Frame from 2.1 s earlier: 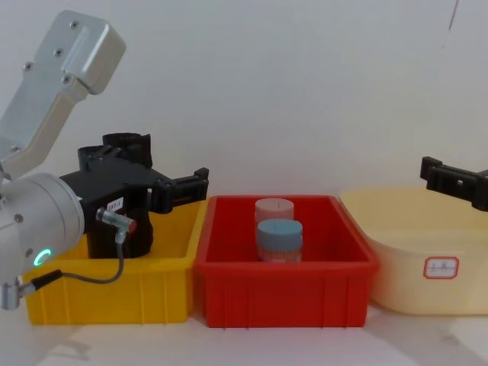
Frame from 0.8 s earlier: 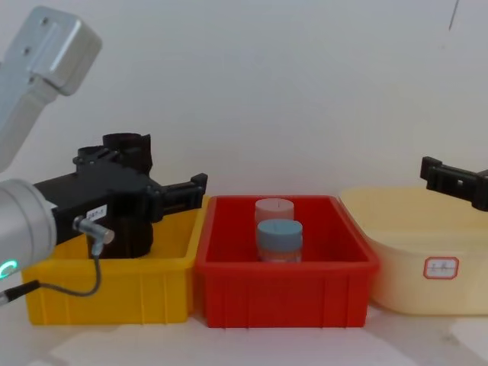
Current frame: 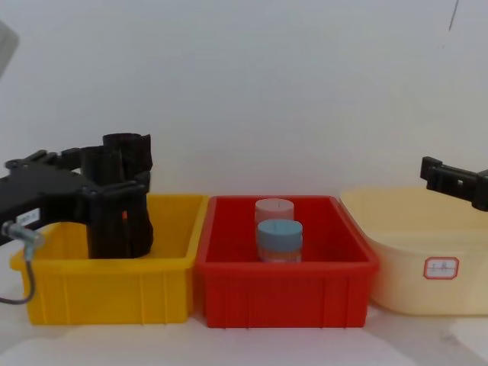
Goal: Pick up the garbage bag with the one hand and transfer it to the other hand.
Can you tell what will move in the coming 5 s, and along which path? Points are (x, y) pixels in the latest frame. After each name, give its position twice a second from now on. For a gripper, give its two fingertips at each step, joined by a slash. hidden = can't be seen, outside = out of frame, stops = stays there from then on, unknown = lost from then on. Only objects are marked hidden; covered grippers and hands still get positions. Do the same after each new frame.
black garbage bag roll: (105, 219) (105, 219) (105, 219) (105, 219) (107, 216) (115, 201) (123, 185) (149, 135) (211, 81) (284, 55) (350, 59)
left gripper: (143, 188)/(75, 159) (114, 199)/(41, 172) (111, 201)/(42, 176) (118, 200)/(53, 176) (133, 193)/(72, 174) (139, 171)/(90, 157) (145, 150)/(107, 141) (173, 97)/(139, 89) (232, 37)/(199, 30) (302, 7)/(269, 4) (368, 3)/(334, 2)

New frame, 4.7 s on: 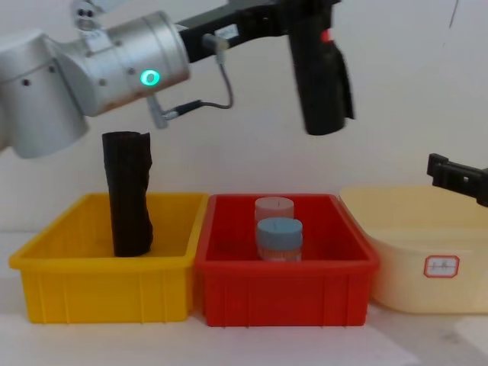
black garbage bag roll: (315, 50) (373, 65) (397, 79) (403, 90) (398, 91) (391, 90) (388, 89) (381, 88) (372, 88) (367, 91) (365, 95)
left gripper: (332, 0)/(299, 0) (392, 6)/(357, 4) (417, 20)/(380, 17) (424, 32)/(387, 27) (420, 33)/(383, 29) (413, 34)/(376, 30) (401, 38)/(366, 35) (393, 40)/(359, 37) (386, 40)/(352, 38) (380, 43)/(347, 41) (378, 47)/(344, 45)
right gripper: (434, 166)/(486, 139) (429, 166)/(486, 138) (412, 175)/(482, 145) (382, 174)/(454, 137) (372, 174)/(441, 138) (371, 175)/(440, 141) (388, 175)/(456, 146) (383, 175)/(450, 142) (374, 176)/(438, 137) (364, 177)/(426, 135) (359, 176)/(420, 133)

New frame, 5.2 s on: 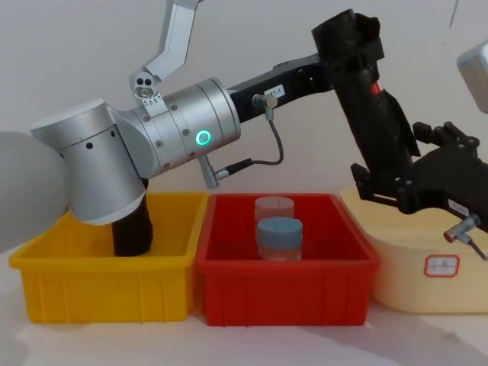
black garbage bag roll: (364, 96) (364, 97) (361, 97) (365, 97) (386, 93) (406, 89) (435, 140) (460, 226) (461, 233) stops
left gripper: (377, 49)/(344, 46) (377, 50)/(344, 47) (378, 50)/(344, 47) (380, 50)/(343, 48) (383, 50)/(341, 50) (386, 50)/(338, 53) (388, 50)/(336, 54) (382, 49)/(331, 53) (356, 46)/(305, 48) (313, 44)/(260, 43) (284, 42)/(231, 38)
right gripper: (358, 175)/(419, 132) (353, 174)/(409, 133) (353, 165)/(394, 138) (359, 161)/(396, 140) (378, 156)/(414, 136) (398, 150)/(433, 132) (422, 151)/(462, 133) (444, 156)/(486, 135) (434, 157)/(480, 133) (401, 161)/(461, 134) (357, 166)/(421, 138)

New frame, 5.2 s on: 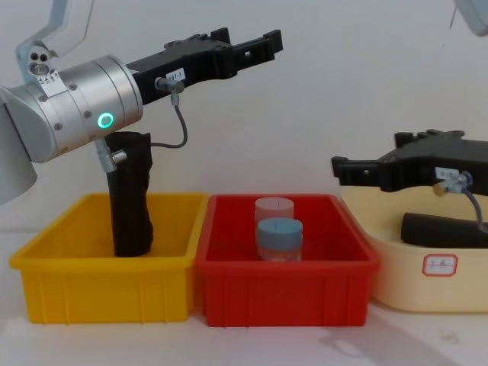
blue-lidded toothpick jar: (279, 256) (279, 256) (279, 256) (279, 256) (279, 256) (279, 256) (281, 252) (289, 234) (297, 216) (332, 157) (390, 132)
right gripper: (337, 169)/(400, 141) (302, 186)/(363, 159) (268, 204)/(325, 177) (254, 217)/(310, 193) (249, 228)/(302, 208) (248, 236)/(291, 221) (251, 236)/(283, 226) (262, 214)/(292, 206) (273, 192)/(302, 185) (311, 133)/(339, 129) (370, 109)/(397, 106)

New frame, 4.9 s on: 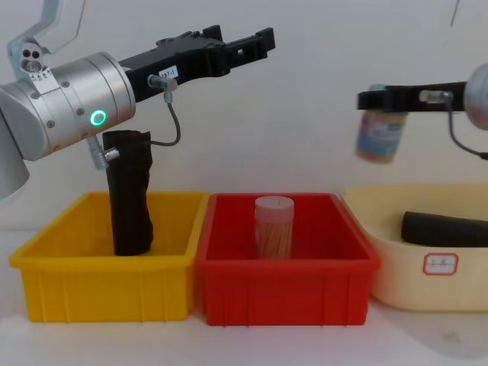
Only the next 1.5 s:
blue-lidded toothpick jar: (382, 124) (423, 162) (424, 228) (411, 234)
right gripper: (362, 101)/(389, 98) (401, 143)/(427, 138) (404, 194)/(434, 188) (403, 157)/(436, 152)

